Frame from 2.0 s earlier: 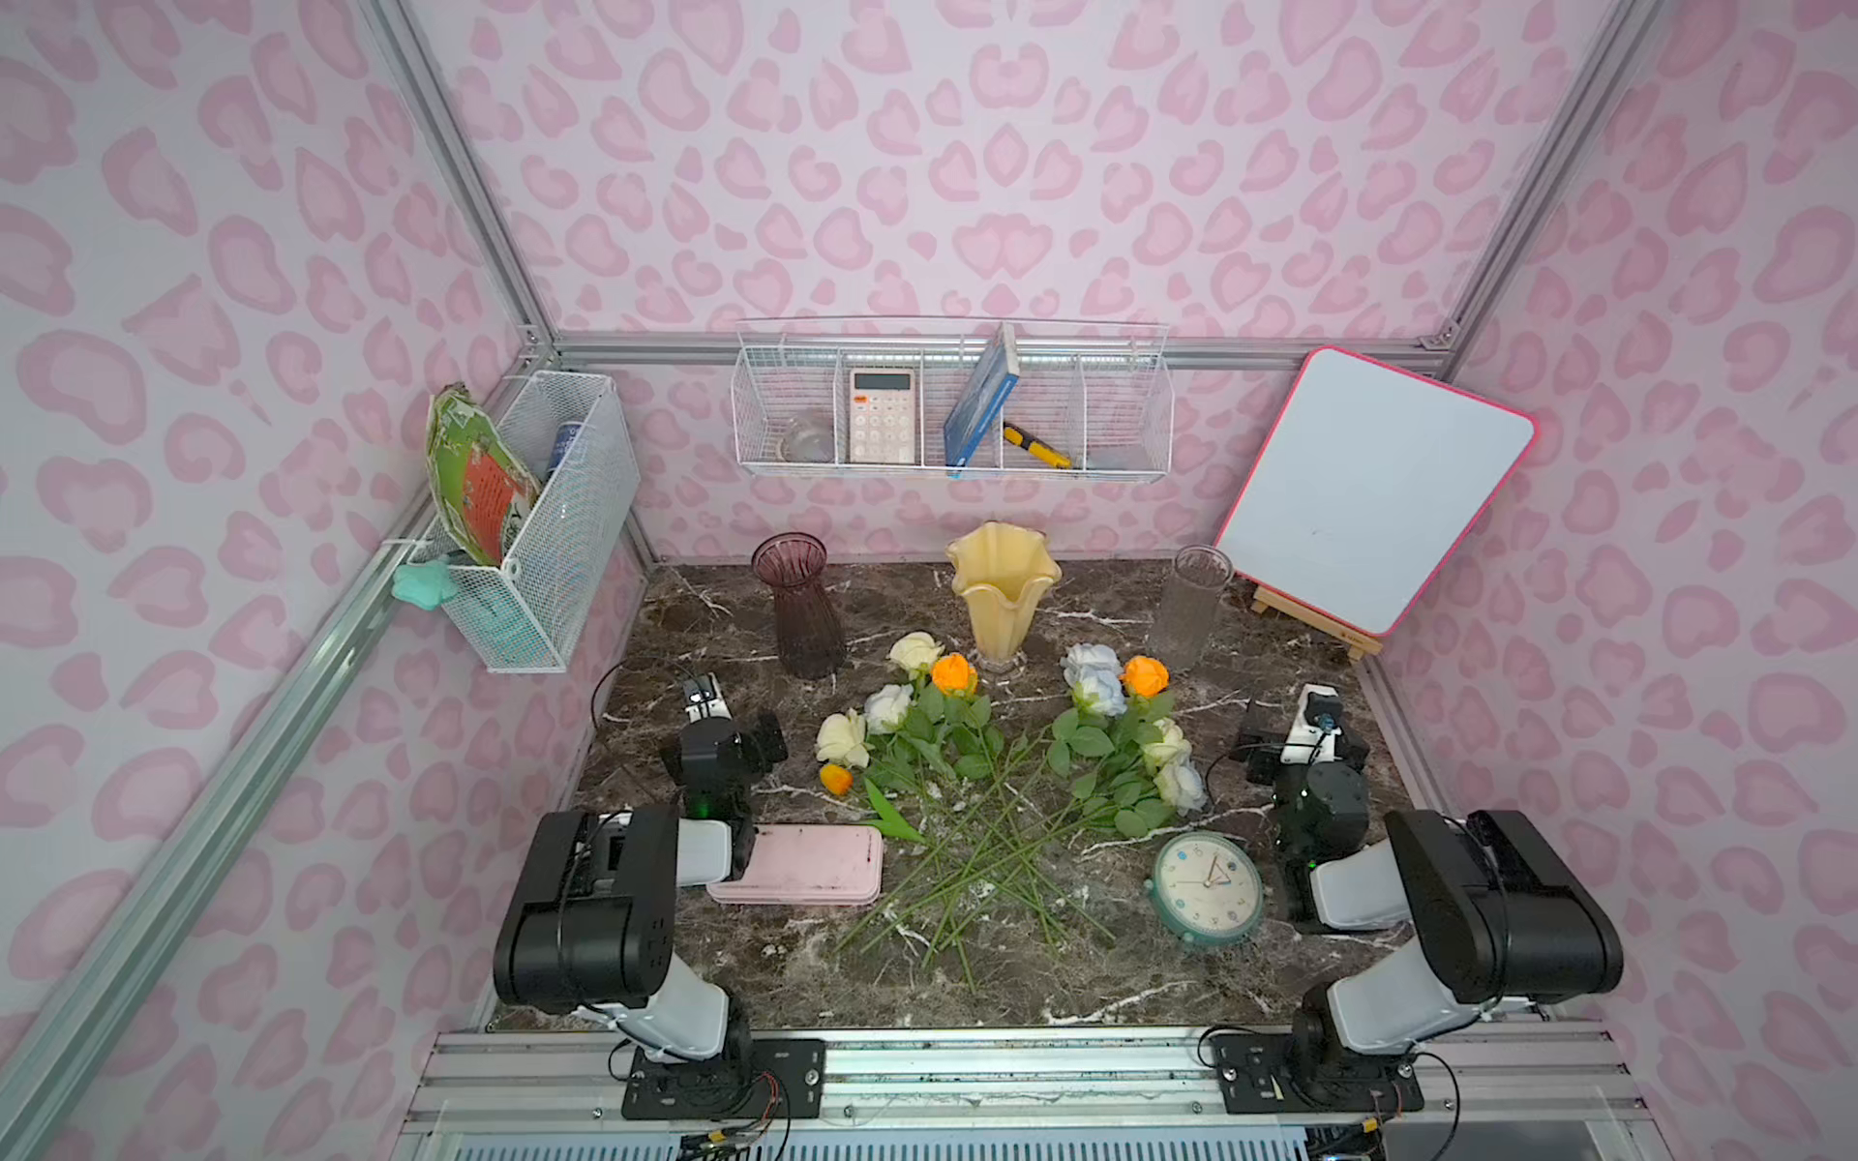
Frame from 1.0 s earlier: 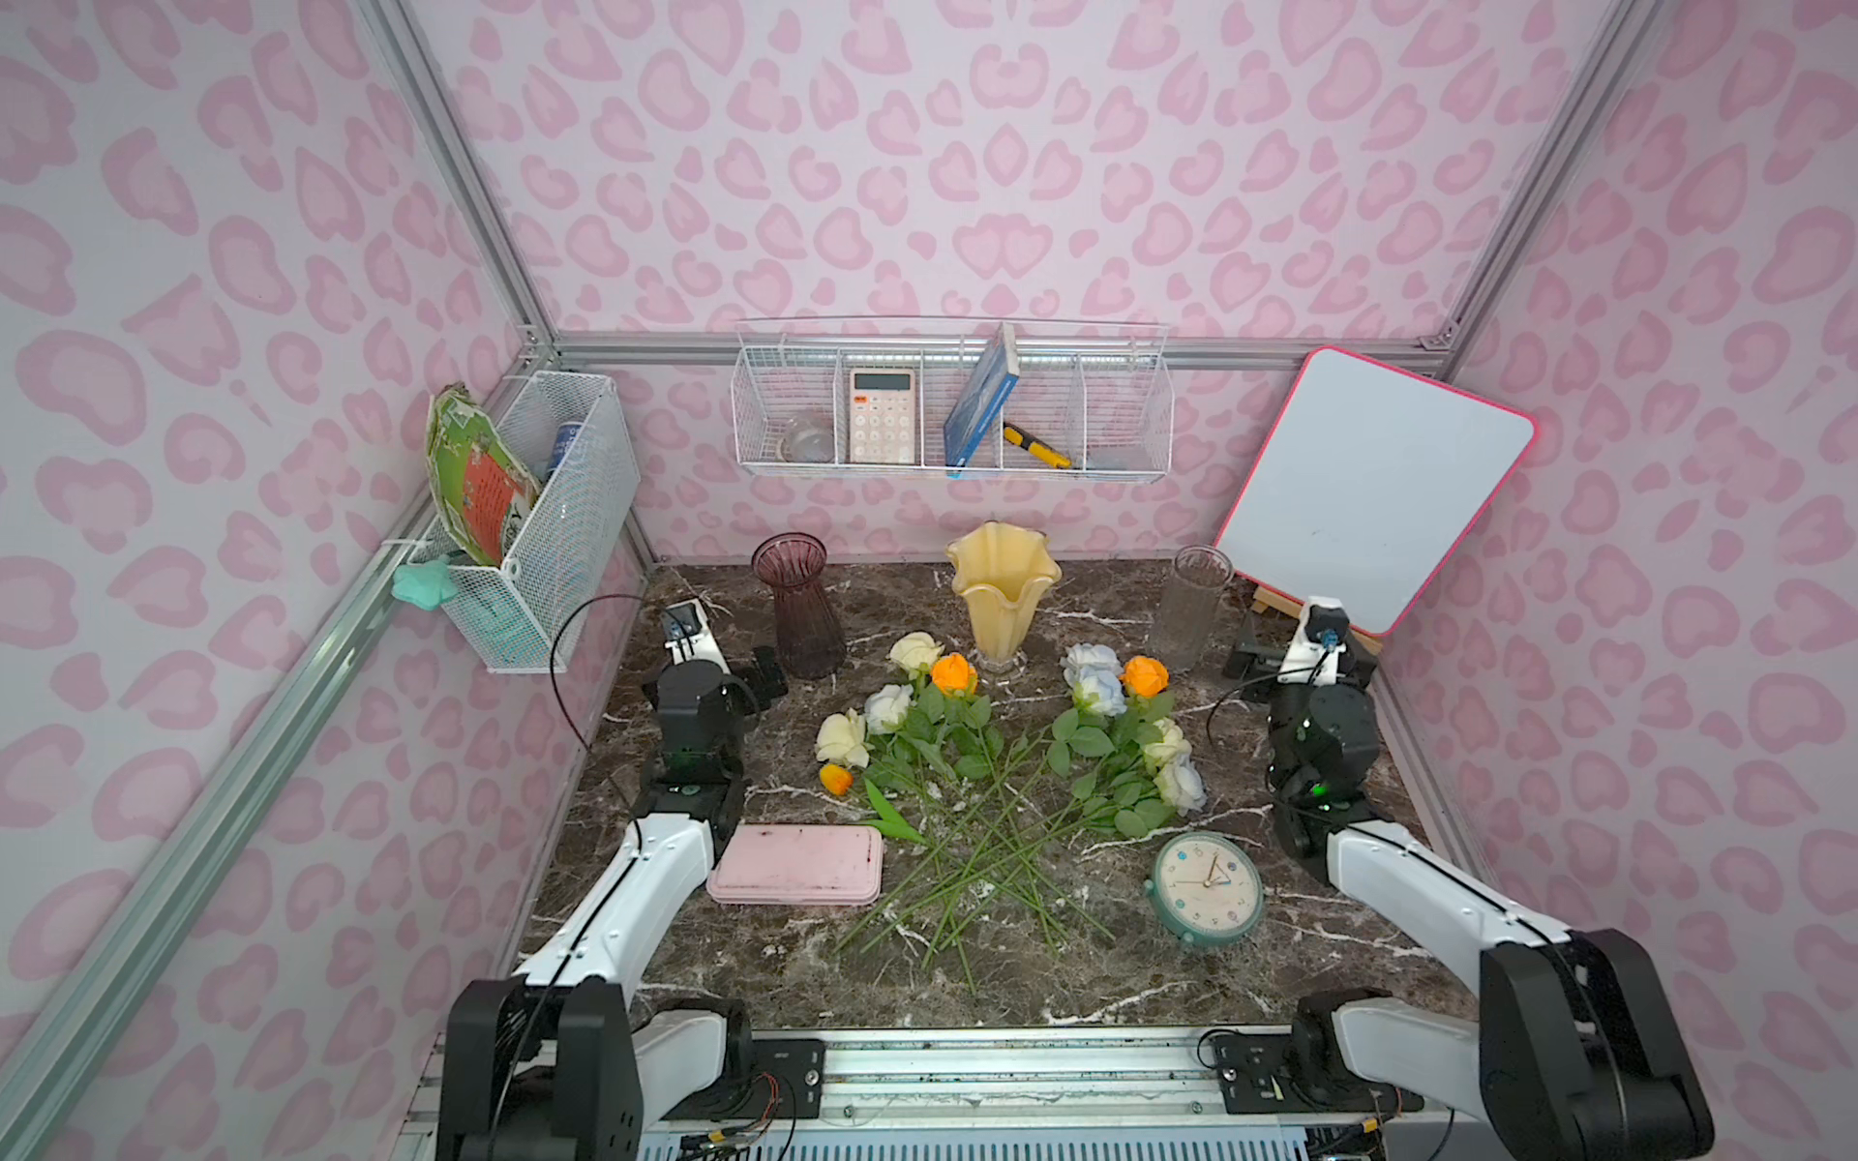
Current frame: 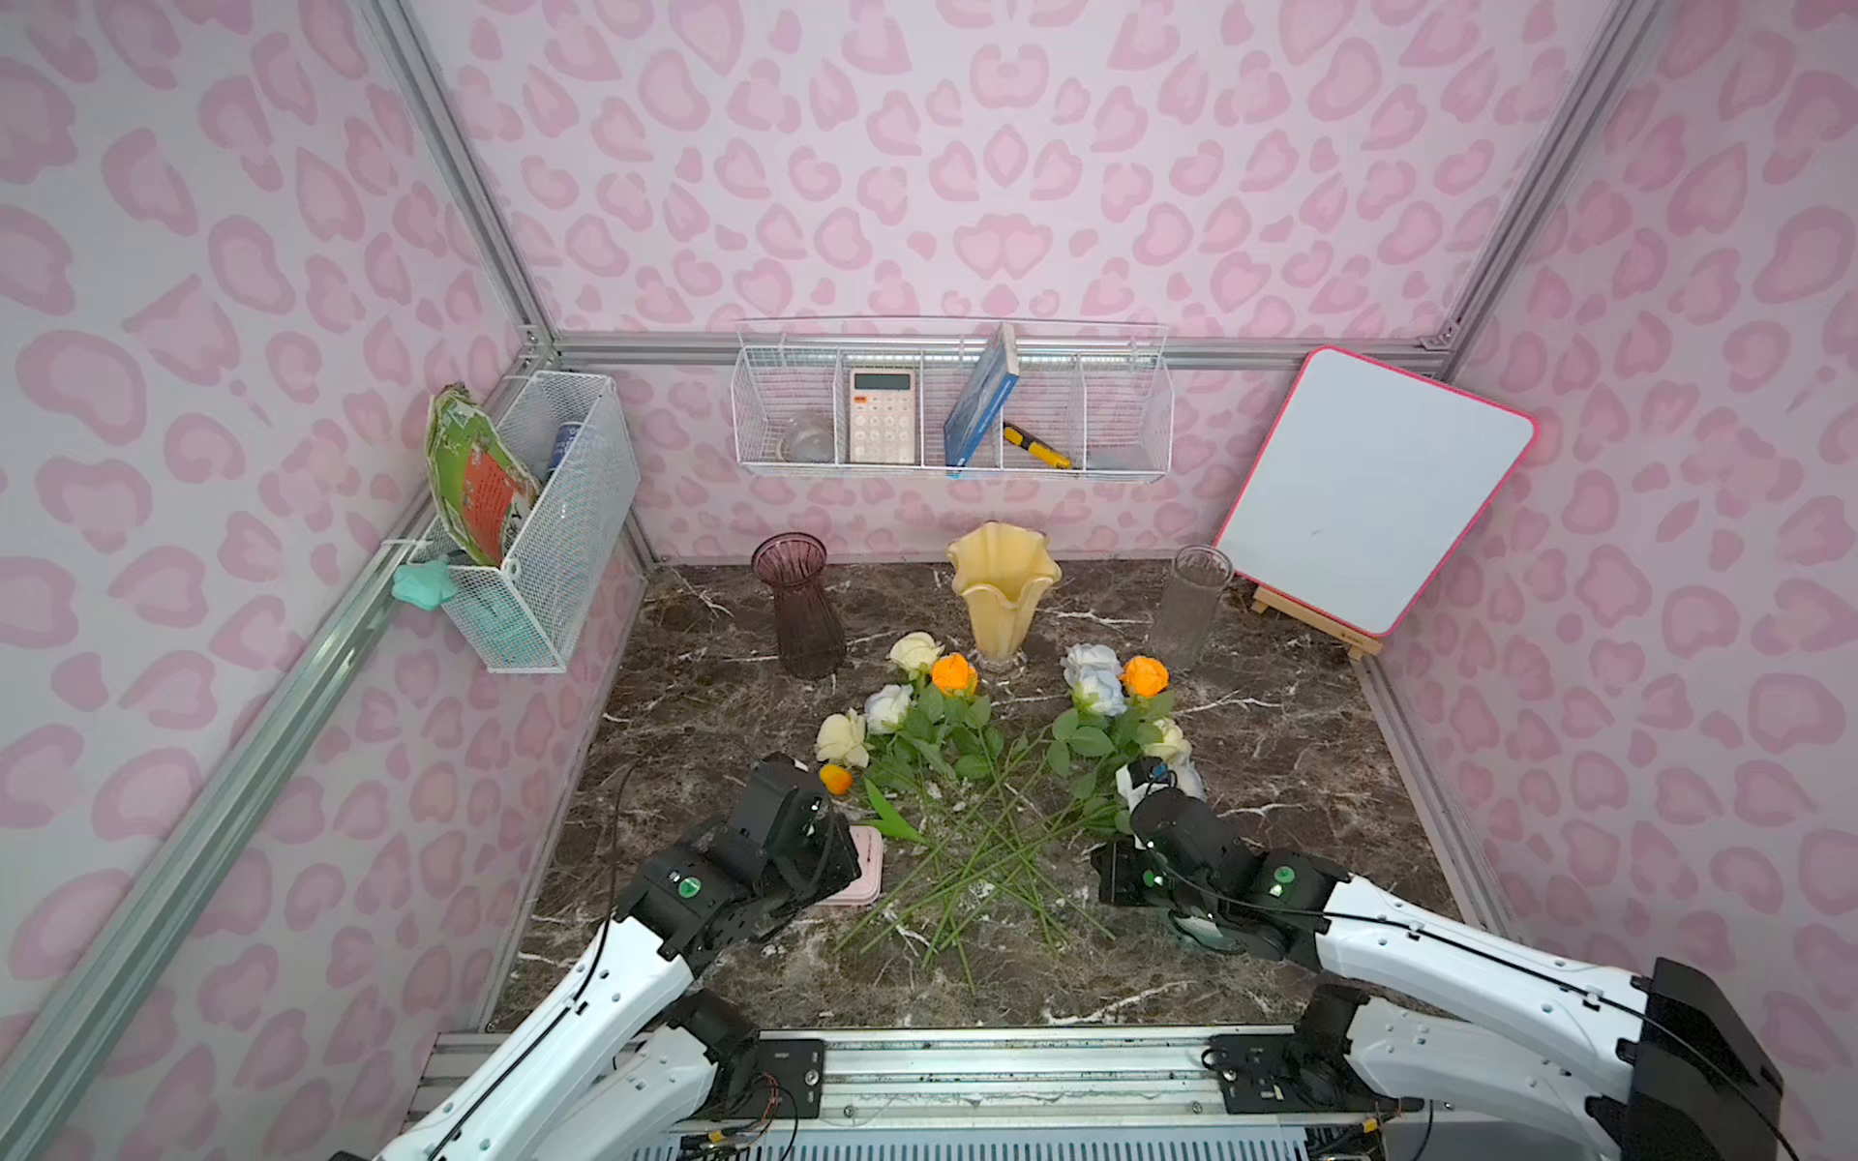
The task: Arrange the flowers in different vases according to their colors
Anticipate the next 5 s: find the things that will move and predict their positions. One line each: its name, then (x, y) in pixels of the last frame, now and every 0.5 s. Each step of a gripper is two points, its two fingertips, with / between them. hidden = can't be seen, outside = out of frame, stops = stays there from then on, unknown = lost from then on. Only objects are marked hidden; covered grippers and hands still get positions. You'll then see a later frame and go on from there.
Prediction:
pink flat case: (795, 862) (795, 862) (788, 863) (746, 863) (700, 856) stops
round teal clock: (1205, 888) (1222, 891) (1264, 894) stops
blue-white rose: (1034, 760) (1034, 760) (1034, 760) (1034, 760) (1034, 760) (1034, 760) (1034, 760) (1034, 760) (1003, 742) stops
blue-white rose: (1045, 784) (1045, 784) (1045, 784) (1045, 784) (1045, 784) (1045, 784) (1045, 784) (1045, 784) (1013, 767) stops
robot's left gripper: (853, 854)/(855, 853) (875, 864)/(878, 863) (882, 863)/(885, 862) (827, 884)/(830, 883) (767, 864)/(770, 863) (850, 840)/(891, 827) (910, 830)/(955, 832) (937, 824)/(971, 831) (961, 817)/(966, 818) stops
robot's right gripper: (1093, 856)/(1094, 857) (1129, 886)/(1130, 886) (1220, 850)/(1221, 851) (1198, 794)/(1203, 797) (1183, 844)/(1187, 847) (1100, 821)/(1128, 833) (1075, 832)/(1108, 842) (1056, 847)/(1086, 854) (1063, 857)/(1088, 869) (1049, 843)/(1071, 857) (1052, 841)/(1066, 851)

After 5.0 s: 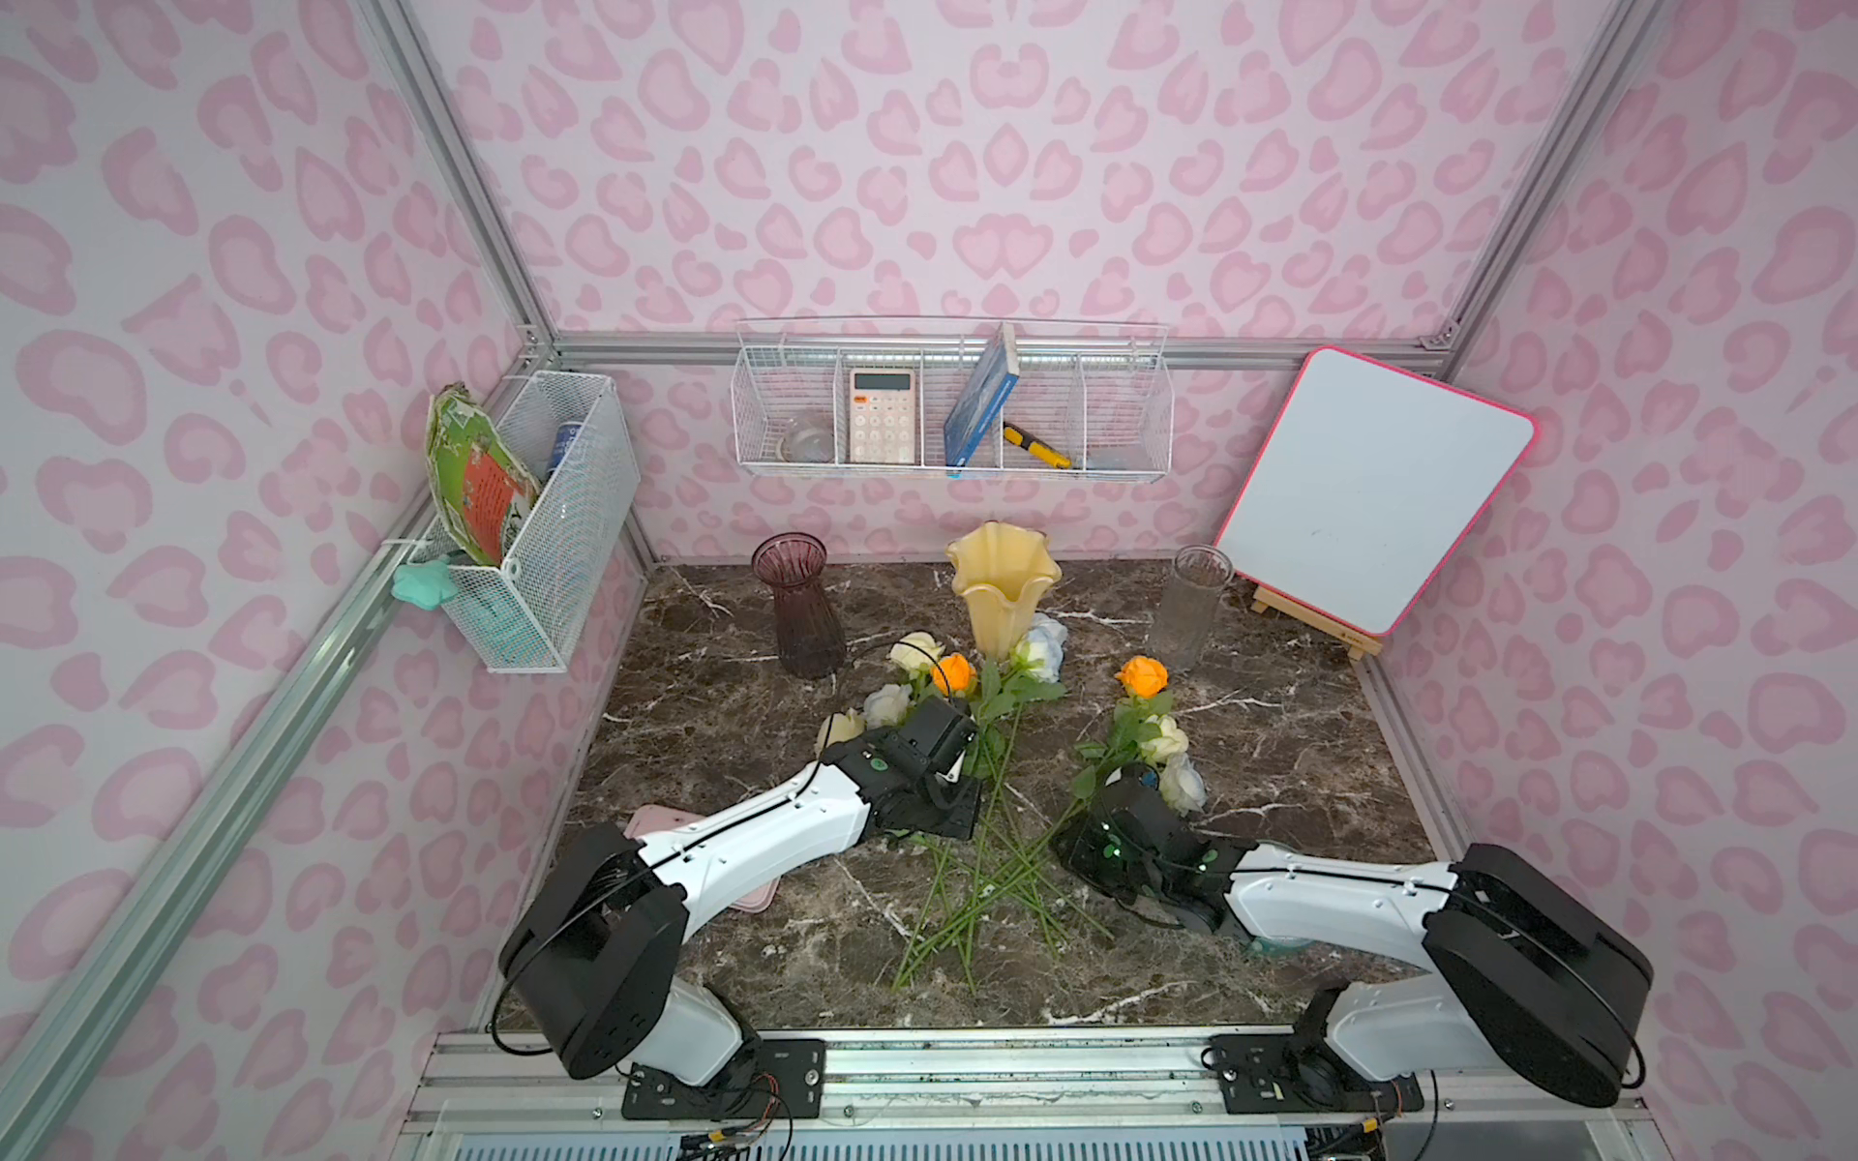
blue-white rose: (996, 737) (996, 731) (996, 725) (994, 717) (991, 716) (972, 655) (967, 531) (991, 337) (942, 250) (926, 340) (902, 427)
blue-white rose: (1089, 824) (1083, 818) (1076, 812) (1076, 812) (1077, 813) (1095, 777) (1136, 699) (1195, 549) (1174, 420) (1103, 419) (1054, 436)
robot's left gripper: (960, 808)/(965, 809) (957, 797)/(962, 798) (953, 785)/(957, 786) (944, 775)/(949, 776) (939, 772)/(945, 774) (921, 763)/(926, 764) (932, 662)/(938, 664) (986, 464)/(991, 466) (979, 394)/(984, 395) (965, 468)/(970, 469) (943, 521)/(980, 524)
robot's right gripper: (1052, 842)/(1066, 852) (1060, 845)/(1061, 845) (1062, 830)/(1063, 831) (1070, 832)/(1093, 841) (1058, 842)/(1085, 856) (1058, 834)/(1060, 835) (1098, 750)/(1100, 751) (1158, 613)/(1160, 614) (1131, 441)/(1134, 441) (1082, 397)/(1085, 397) (1014, 495)/(1022, 494)

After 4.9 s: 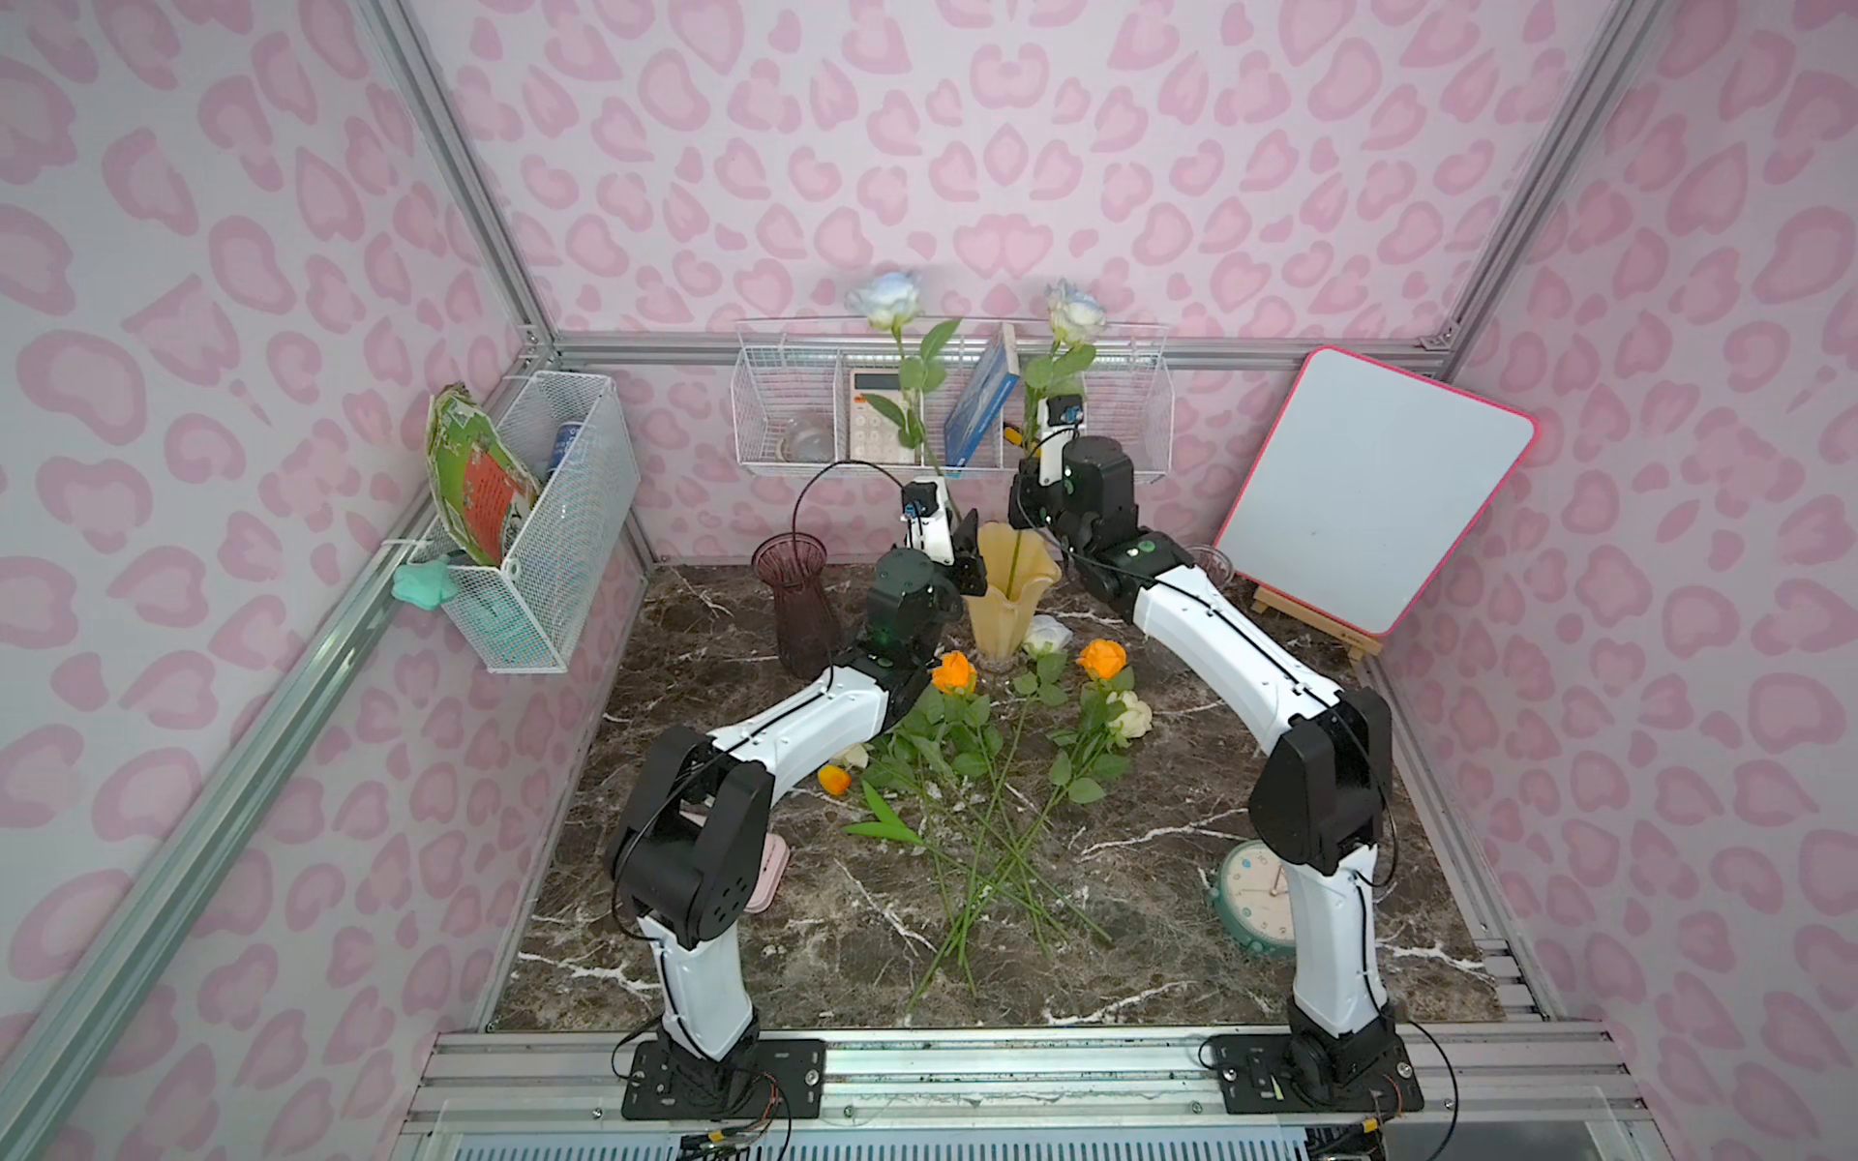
blue-white rose: (915, 406) (868, 485) (874, 467) stops
blue-white rose: (1051, 418) (1063, 485) stops
blue-white rose: (955, 789) (955, 789) (955, 789) (955, 789) (955, 789) (955, 789) (955, 789) (956, 788) (965, 775) (962, 751) (961, 716)
robot's left gripper: (951, 511)/(977, 513) (945, 555)/(984, 560) (942, 582)/(988, 595) (912, 732)/(954, 743) (932, 817)/(973, 816) (953, 823)/(992, 814) (961, 827)/(993, 818) (970, 822)/(985, 817) (967, 806)/(971, 805) (959, 791)/(964, 790) (956, 759)/(961, 759)
robot's right gripper: (1023, 463)/(1025, 463) (999, 527)/(1039, 522) (1004, 520)/(1060, 509) (1032, 710)/(1077, 712) (1048, 791)/(1092, 794) (1049, 798)/(1092, 800) (1044, 802)/(1086, 803) (1047, 806)/(1089, 808) (1040, 797)/(1082, 798) (1016, 760)/(1059, 765) (1001, 752)/(1031, 763)

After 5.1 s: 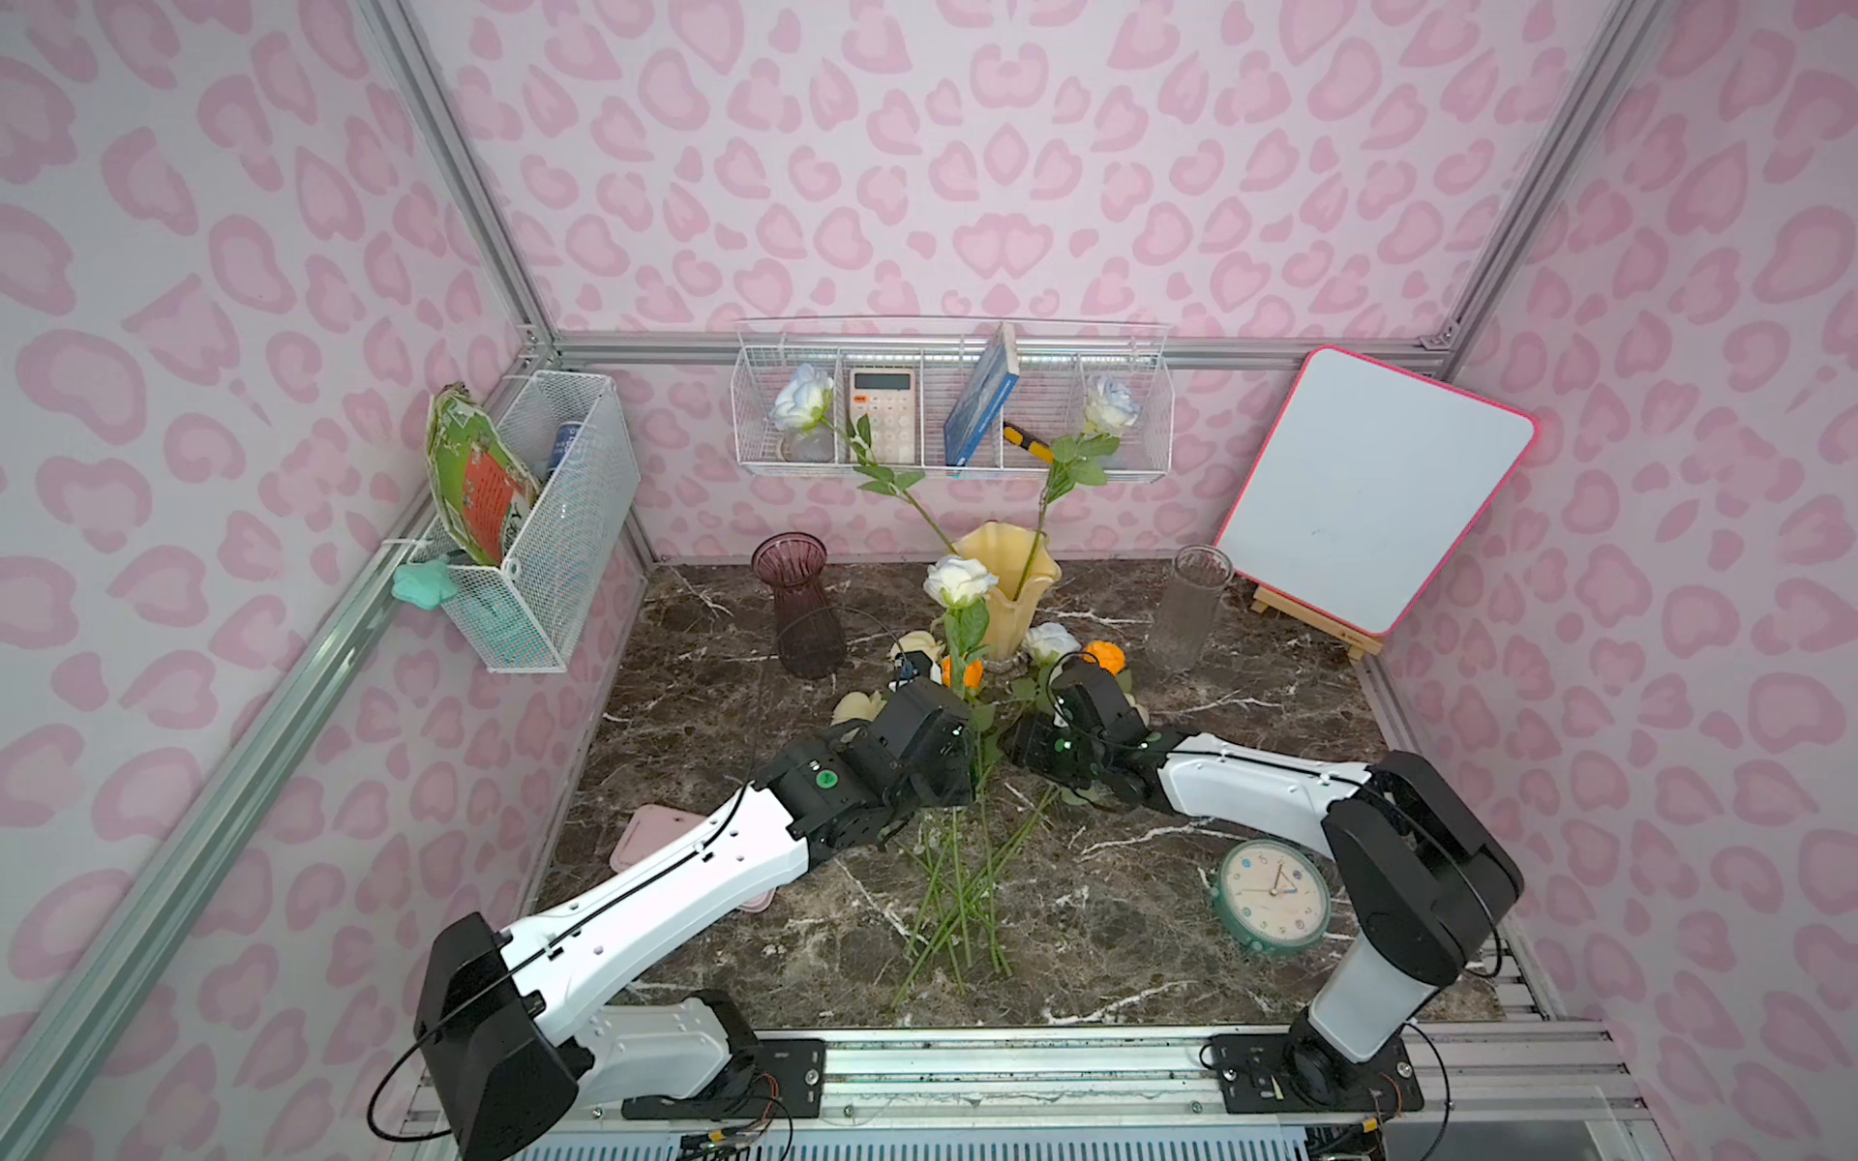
blue-white rose: (961, 708) (945, 704) (926, 694) (927, 620) (955, 426) (967, 350) (967, 354) (967, 377) (926, 491) stops
blue-white rose: (1007, 755) (1007, 755) (1007, 755) (1020, 699) (1059, 531) (1104, 394) (1153, 276) (1092, 334) (1077, 470) (1132, 479) (1141, 485)
robot's left gripper: (953, 759)/(959, 758) (933, 758)/(939, 758) (915, 755)/(921, 755) (909, 721)/(914, 721) (918, 531)/(925, 532) (960, 410)/(966, 411) (955, 422)/(960, 422) (956, 442)/(962, 443) (943, 483)/(987, 487) (951, 497)/(1002, 505) (910, 647)/(957, 651)
robot's right gripper: (1000, 739)/(1029, 752) (992, 719)/(1015, 735) (1001, 706)/(1014, 716) (1010, 695)/(1011, 696) (1044, 545)/(1046, 545) (1096, 358)/(1099, 358) (1115, 287)/(1118, 287) (1074, 339)/(1076, 339) (1034, 481)/(1071, 478) (1016, 507)/(1075, 501) (1013, 651)/(1062, 646)

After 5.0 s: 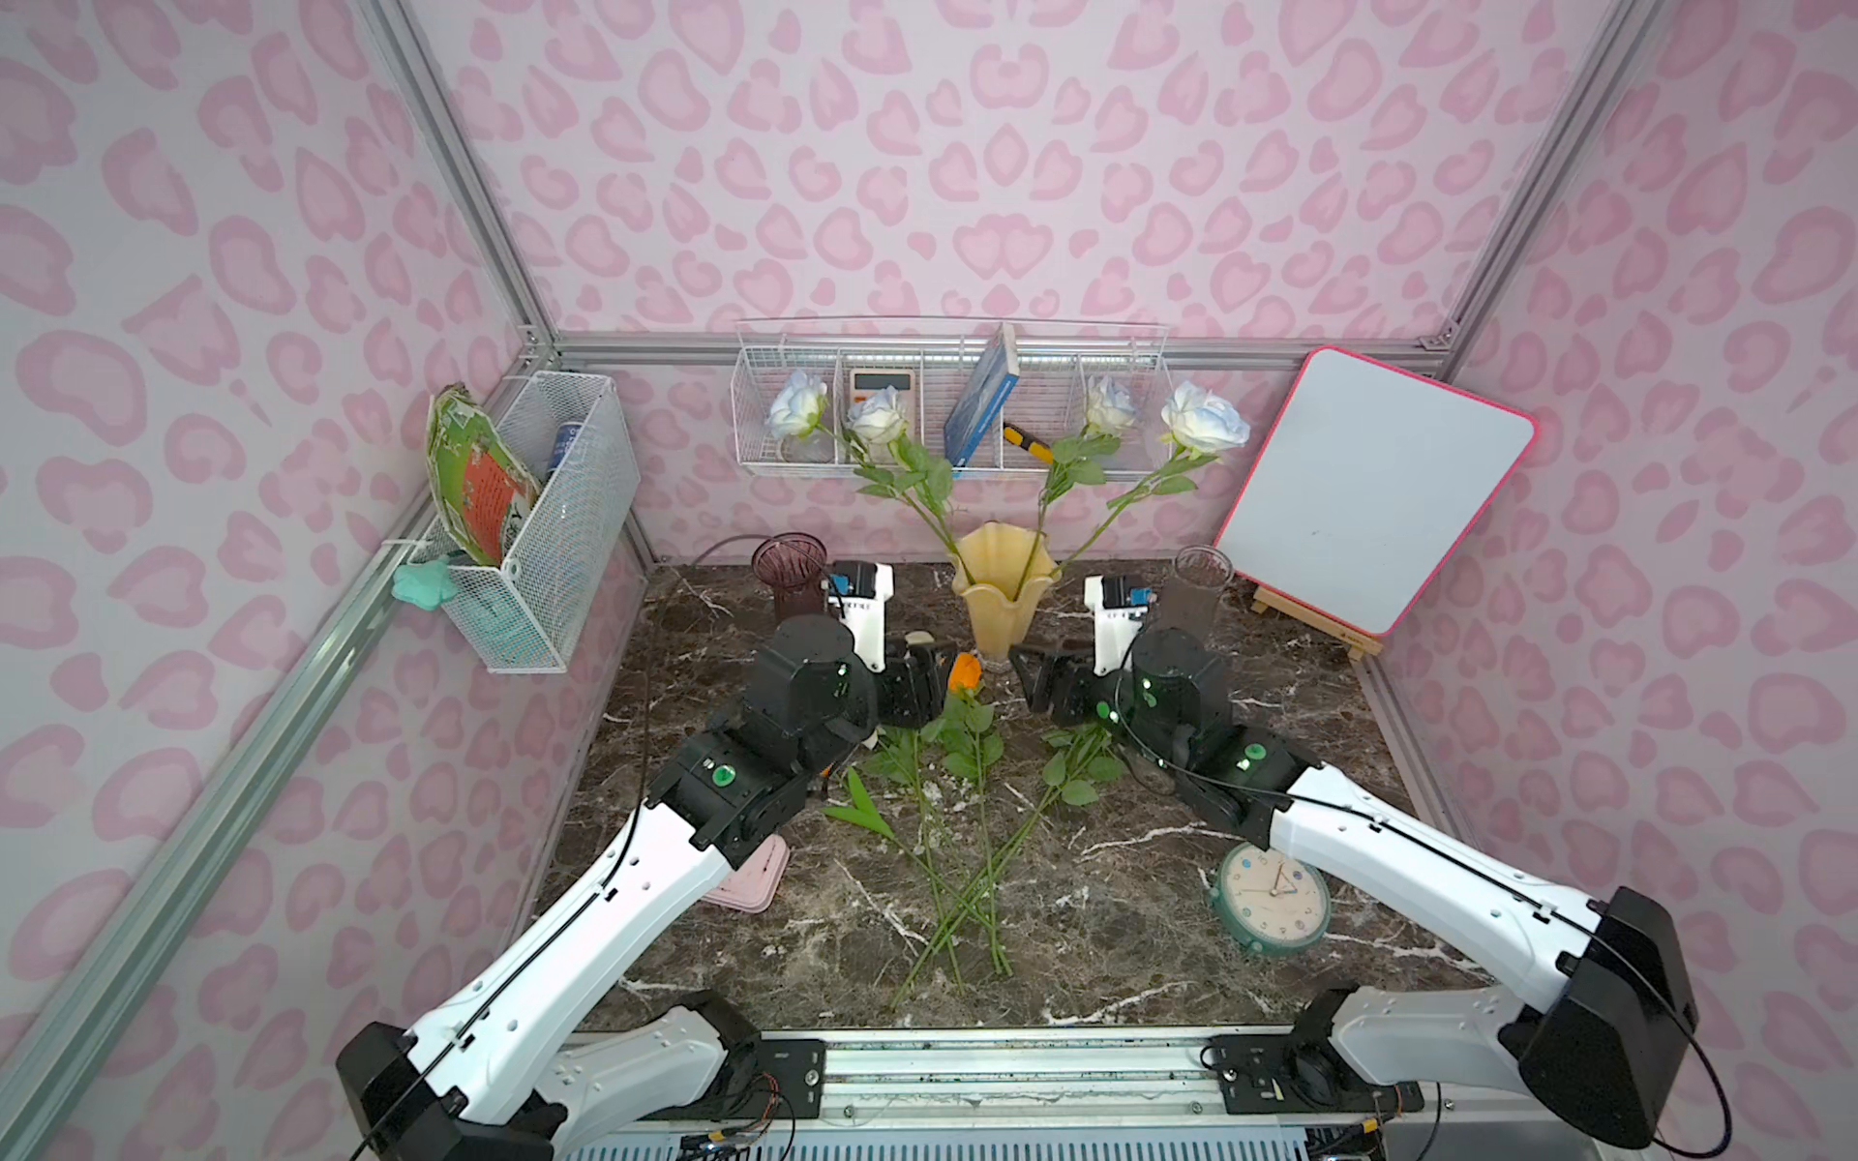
orange rose: (972, 763) (972, 763) (972, 763) (970, 758) (967, 711) (902, 531) (808, 426) (758, 388) (774, 450) (790, 513) (812, 520)
orange tulip: (868, 824) (868, 824) (868, 824) (868, 824) (862, 827) (862, 827) (860, 827) (856, 819) (847, 799) (838, 779) (844, 696)
robot's left gripper: (910, 647)/(957, 651) (959, 795)/(1003, 796) (972, 827)/(1009, 828) (976, 813)/(979, 813) (985, 739)/(990, 739) (862, 597)/(868, 598) (781, 467)/(787, 467) (771, 434)/(776, 434) (791, 466)/(795, 466) (791, 522)/(811, 522) (747, 486)/(801, 482)
robot's right gripper: (1013, 651)/(1062, 646) (1075, 783)/(1125, 788) (1082, 821)/(1130, 826) (1082, 827)/(1129, 832) (1048, 851)/(1090, 855) (945, 851)/(984, 829) (880, 905)/(904, 871) (895, 914)/(907, 897) (905, 898)/(906, 897) (907, 852)/(908, 850) (915, 811)/(916, 810)

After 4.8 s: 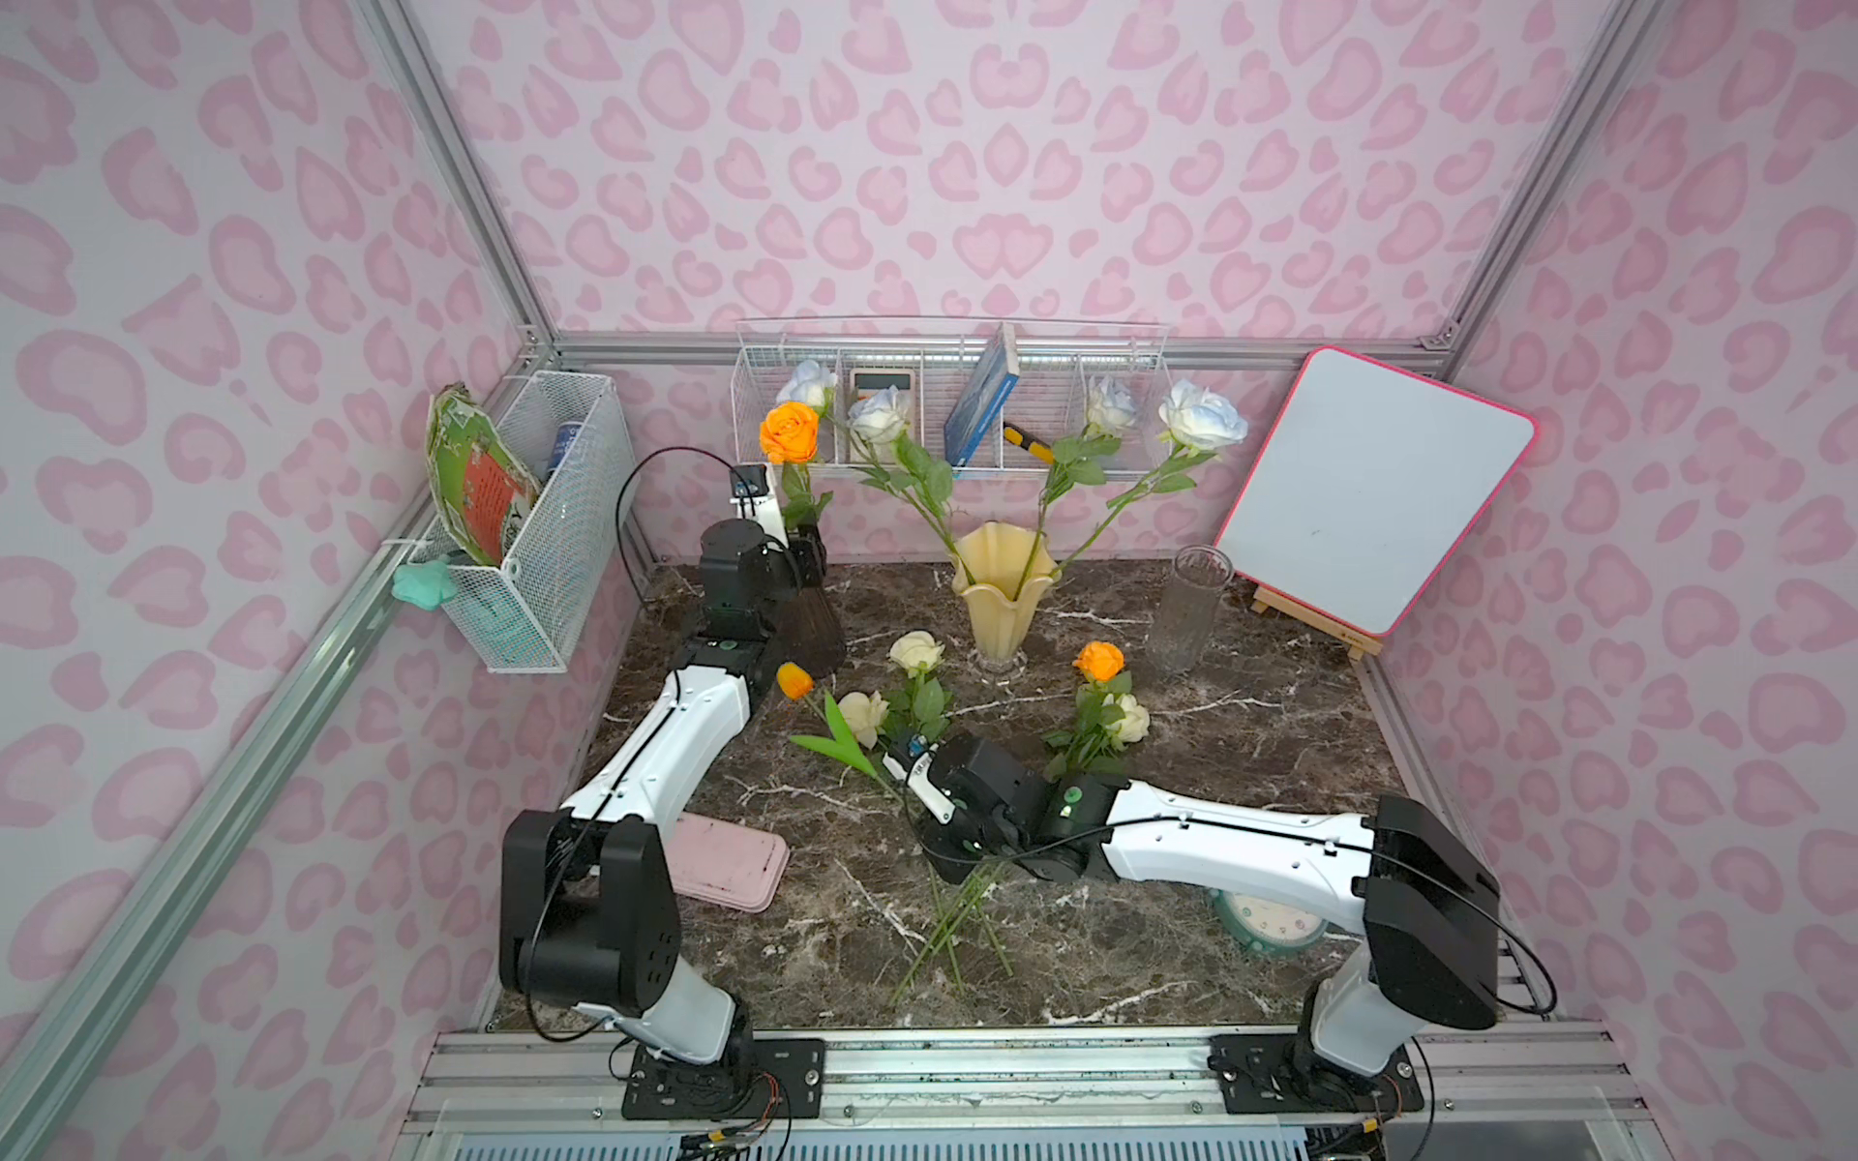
orange tulip: (845, 752) (842, 612) (810, 424) (784, 383) (795, 415) (783, 433) (771, 448) (764, 450) (754, 437) (744, 423) (754, 437)
robot's left gripper: (767, 514)/(814, 512) (683, 463)/(748, 456) (646, 624)/(707, 608) (660, 678)/(718, 661) (696, 692)/(750, 677) (692, 594)/(746, 569) (740, 537)/(781, 520) (776, 534)/(799, 527) (800, 514)/(802, 514) (777, 477)/(780, 477) (778, 461)/(782, 461)
robot's right gripper: (916, 827)/(917, 826) (895, 712)/(897, 710) (830, 540)/(832, 539) (790, 498)/(791, 497) (795, 519)/(796, 518) (786, 556)/(788, 555) (784, 559)/(785, 558) (782, 562)/(782, 561) (791, 570)/(797, 564) (867, 697)/(905, 652) (878, 796)/(908, 741)

